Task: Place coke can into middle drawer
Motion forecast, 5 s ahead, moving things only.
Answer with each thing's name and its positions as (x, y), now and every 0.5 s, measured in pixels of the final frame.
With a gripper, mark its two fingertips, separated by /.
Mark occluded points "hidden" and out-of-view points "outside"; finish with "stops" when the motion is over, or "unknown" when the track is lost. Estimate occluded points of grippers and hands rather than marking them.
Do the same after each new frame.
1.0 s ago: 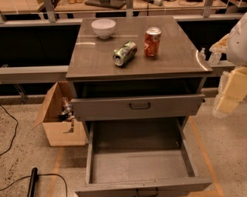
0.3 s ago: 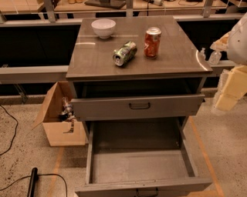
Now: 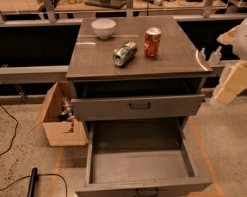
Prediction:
red coke can: (152, 43) (152, 43) (152, 43) (152, 43) (152, 43) (152, 43) (152, 43) (152, 43) (152, 43) (154, 42) (159, 42)
robot gripper: (214, 103)/(218, 40) (220, 78)/(243, 19) (208, 52)/(235, 5) (193, 38)/(221, 3) (181, 44)/(210, 11) (169, 50)/(198, 20) (159, 53)/(186, 25) (149, 54)/(175, 29) (140, 55)/(163, 33) (145, 50)/(156, 36) (155, 47)/(161, 37)

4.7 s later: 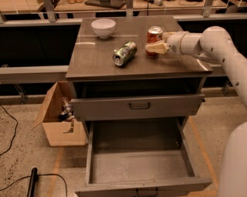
red coke can: (154, 42) (162, 42) (170, 42) (173, 51) (171, 64) (168, 75) (162, 94) (156, 117) (150, 134) (145, 145) (141, 151)
robot gripper: (147, 48)/(154, 37) (158, 46)/(164, 37) (170, 45)/(174, 37) (174, 53)/(177, 45) (173, 66)/(176, 57) (171, 77)/(173, 67) (165, 96)/(167, 86) (158, 118)/(159, 109) (151, 135)/(152, 126) (145, 146)/(147, 138) (141, 152)/(143, 145)

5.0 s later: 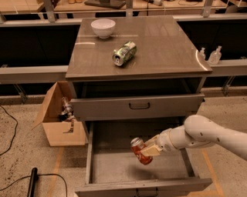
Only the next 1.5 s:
red coke can: (141, 151) (139, 153) (137, 154) (136, 155)
robot gripper: (141, 152)/(143, 145) (139, 153)/(141, 146) (137, 154)/(139, 148) (135, 155)/(137, 149)

